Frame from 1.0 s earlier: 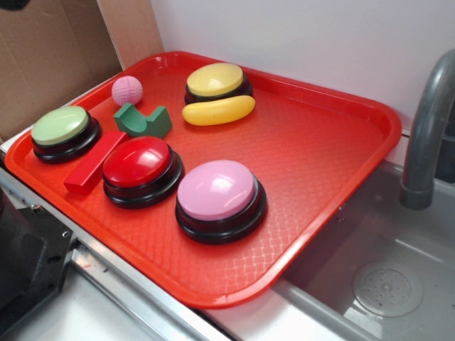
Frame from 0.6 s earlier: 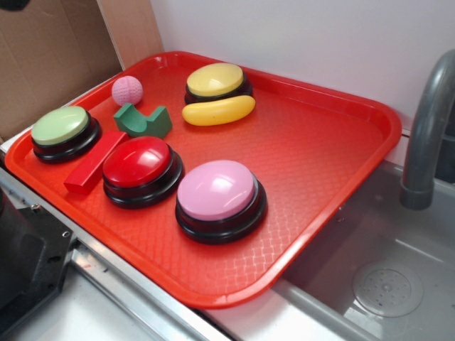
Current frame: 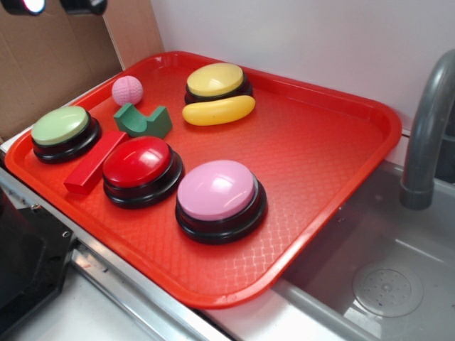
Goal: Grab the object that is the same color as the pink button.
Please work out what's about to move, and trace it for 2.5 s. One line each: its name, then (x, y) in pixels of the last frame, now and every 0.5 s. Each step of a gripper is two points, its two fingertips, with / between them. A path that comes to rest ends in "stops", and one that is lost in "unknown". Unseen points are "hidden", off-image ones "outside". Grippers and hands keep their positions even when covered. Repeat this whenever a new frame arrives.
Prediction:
pink dimpled ball: (127, 92) (127, 92) (127, 92) (128, 92) (127, 83) (124, 61)
robot's right gripper: (40, 18)/(90, 17) (73, 43)/(124, 38) (97, 68)/(142, 58) (109, 90)/(152, 82) (121, 94)/(150, 88) (118, 69)/(145, 65)

